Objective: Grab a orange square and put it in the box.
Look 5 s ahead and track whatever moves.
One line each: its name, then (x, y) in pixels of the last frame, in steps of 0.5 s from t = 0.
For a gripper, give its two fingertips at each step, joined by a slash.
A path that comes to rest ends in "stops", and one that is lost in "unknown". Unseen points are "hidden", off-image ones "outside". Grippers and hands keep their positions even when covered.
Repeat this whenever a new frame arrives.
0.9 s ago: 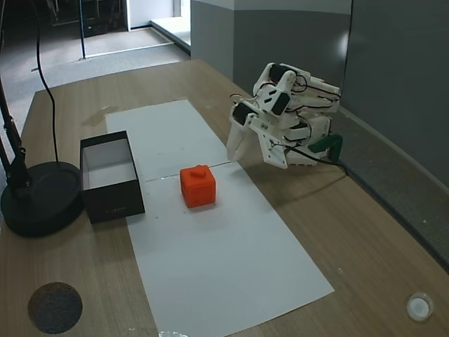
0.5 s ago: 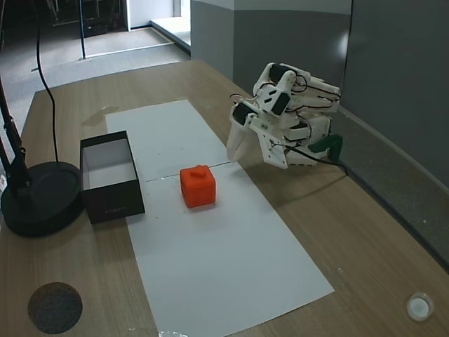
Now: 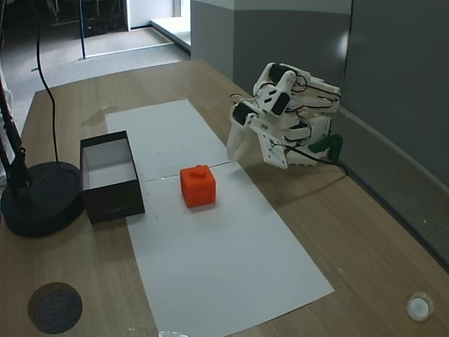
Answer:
white robot gripper: (229, 159)/(234, 161) (229, 159)/(234, 161) (229, 159)/(234, 161) (229, 159)/(234, 161) (229, 159)/(234, 161) (229, 159)/(234, 161) (229, 159)/(234, 161) (216, 163)/(230, 161) (199, 168)/(225, 161) (182, 173)/(220, 161) (190, 189)/(215, 177)

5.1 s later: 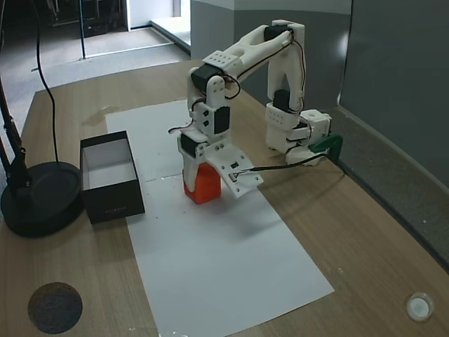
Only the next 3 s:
orange cube: (202, 183) (130, 94) (118, 129) (107, 163) (103, 172) stops
white robot gripper: (192, 191)/(214, 179) (114, 90)/(143, 98) (100, 114)/(135, 124) (85, 139)/(126, 150) (137, 61)/(148, 67) (221, 24)/(223, 29) (223, 47)/(223, 53)

